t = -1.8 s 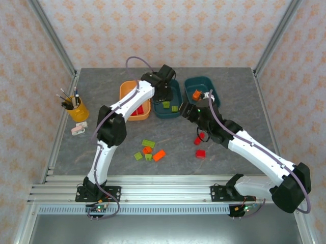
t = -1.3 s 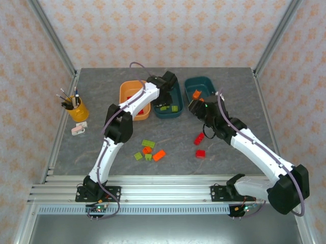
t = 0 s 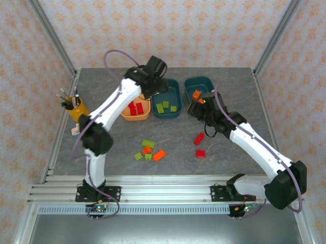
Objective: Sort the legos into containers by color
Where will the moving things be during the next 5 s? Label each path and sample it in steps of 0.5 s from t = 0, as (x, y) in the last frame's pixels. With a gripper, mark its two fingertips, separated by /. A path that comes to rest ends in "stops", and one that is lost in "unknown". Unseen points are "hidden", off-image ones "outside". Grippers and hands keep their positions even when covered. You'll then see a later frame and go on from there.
long orange lego brick: (159, 155) (159, 155) (159, 155) (159, 155) (158, 155) (165, 136) hidden (211, 100) (210, 103) stops
robot's left gripper: (152, 94)/(164, 89) (129, 136)/(142, 133) (123, 146)/(136, 143) (124, 146)/(136, 144) (125, 148)/(137, 146) (126, 147)/(138, 145) (147, 119)/(159, 116) (172, 95)/(184, 91) (176, 93)/(188, 90) (184, 111)/(196, 112) (196, 134)/(207, 140)
robot's right gripper: (192, 109)/(202, 114) (174, 131)/(183, 135) (157, 143)/(166, 151) (158, 150)/(164, 158) (159, 153)/(163, 158) (162, 138)/(165, 142) (205, 96)/(209, 98) (211, 96)/(215, 97) (207, 99)/(216, 100) (212, 87)/(223, 92) (219, 136)/(230, 145)

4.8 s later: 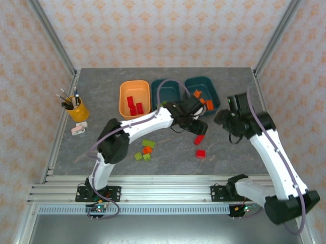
long red lego brick: (199, 138) (199, 138) (194, 132) (178, 116) (149, 101) (144, 100) (147, 101) stops
long green lego brick: (148, 144) (148, 144) (148, 144) (148, 144) (148, 144) (148, 144) (148, 144) (148, 144) (148, 144) (150, 143) (155, 138)
robot's left gripper: (192, 127)/(203, 131) (194, 136)/(204, 142) (197, 137)/(201, 139) (167, 100)/(172, 100) (141, 96)/(145, 95) (141, 99)/(145, 97) (139, 100)/(148, 96) (118, 101)/(130, 94) (99, 139)/(110, 129) (100, 144)/(111, 133) (110, 141)/(120, 131)
robot's right gripper: (219, 119)/(230, 126) (220, 138)/(231, 147) (220, 138)/(230, 147) (193, 121)/(203, 126) (160, 104)/(169, 108) (156, 99)/(165, 104) (157, 100)/(166, 105) (146, 133)/(157, 129) (142, 147)/(152, 139) (145, 145)/(153, 139) (152, 141)/(159, 137)

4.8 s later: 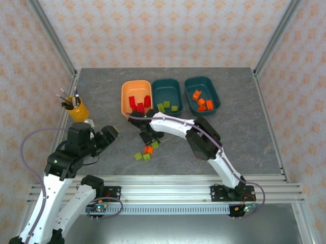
long green lego brick: (153, 142) (157, 132) (161, 122) (168, 104) (174, 100) (174, 100) hidden (174, 100) stops
robot's left gripper: (106, 142)/(116, 132) (113, 140)/(123, 131) (120, 138)/(130, 130) (132, 118)/(142, 109) (141, 100)/(150, 92) (137, 104)/(147, 96) (119, 132)/(131, 124) (109, 152)/(121, 145) (108, 156)/(120, 149) (108, 157)/(120, 149) (119, 145)/(129, 137)
robot's right gripper: (150, 142)/(158, 137) (153, 142)/(159, 139) (157, 139)/(162, 138) (167, 94)/(171, 94) (172, 97)/(177, 97) (164, 87)/(172, 87) (157, 110)/(168, 109) (148, 159)/(161, 154) (142, 161)/(154, 157) (144, 158)/(150, 156) (150, 137)/(156, 135)

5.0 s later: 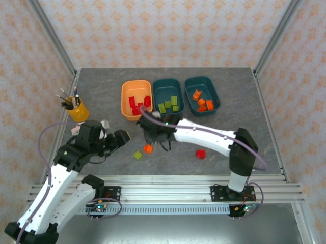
robot's left gripper: (118, 146)/(129, 138) (133, 115)/(144, 106) (139, 105)/(149, 97) (143, 106)/(155, 100) (172, 128)/(185, 130) (193, 148)/(207, 154) (194, 154)/(204, 158) (190, 148)/(198, 150) (151, 103)/(159, 102) (136, 94)/(143, 92) (136, 98)/(143, 96)
robot's right gripper: (150, 138)/(156, 136) (163, 91)/(168, 92) (162, 96)/(168, 97) (164, 91)/(172, 92) (206, 113)/(215, 116) (227, 141)/(240, 151) (228, 147)/(240, 157) (221, 144)/(233, 151) (180, 116)/(191, 120) (156, 101)/(167, 105) (156, 98)/(166, 102)

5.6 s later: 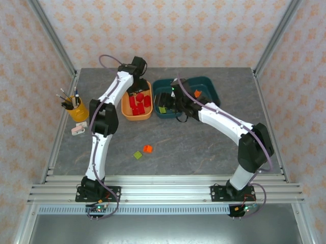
small orange lego brick: (148, 148) (148, 148) (148, 148) hidden hidden hidden hidden hidden hidden hidden (205, 97)
robot's left gripper: (134, 94)/(144, 90) (114, 111)/(127, 104) (103, 148)/(115, 139) (102, 151)/(114, 142) (103, 152)/(116, 143) (116, 140)/(127, 132) (146, 108)/(158, 102) (153, 99)/(165, 93) (152, 101)/(164, 95) (118, 120)/(132, 114) (92, 153)/(105, 145)
robot's right gripper: (157, 100)/(168, 103) (145, 140)/(155, 133) (152, 155)/(158, 144) (147, 155)/(153, 145) (148, 152)/(151, 147) (162, 126)/(166, 123) (196, 88)/(201, 89) (204, 93)/(208, 94) (201, 90)/(210, 92) (157, 111)/(169, 107) (133, 157)/(144, 147)

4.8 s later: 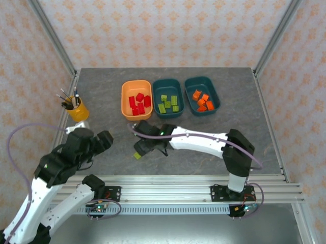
small green lego brick: (138, 155) hidden hidden hidden hidden hidden hidden (170, 91) stops
robot's left gripper: (95, 143)/(109, 135) (92, 155)/(105, 147) (94, 155)/(107, 147) (105, 147)/(118, 140) (128, 117)/(141, 109) (137, 100)/(149, 92) (136, 98)/(148, 90) (119, 111)/(134, 102) (85, 127)/(105, 120) (96, 120)/(114, 120) (94, 119)/(112, 116)
robot's right gripper: (141, 147)/(152, 138) (134, 161)/(144, 151) (136, 157)/(142, 152) (141, 140)/(146, 137) (161, 88)/(166, 88) (166, 88)/(174, 90) (164, 87)/(172, 89) (175, 85)/(194, 89) (229, 112)/(248, 122) (224, 116)/(241, 122) (226, 112)/(243, 118)

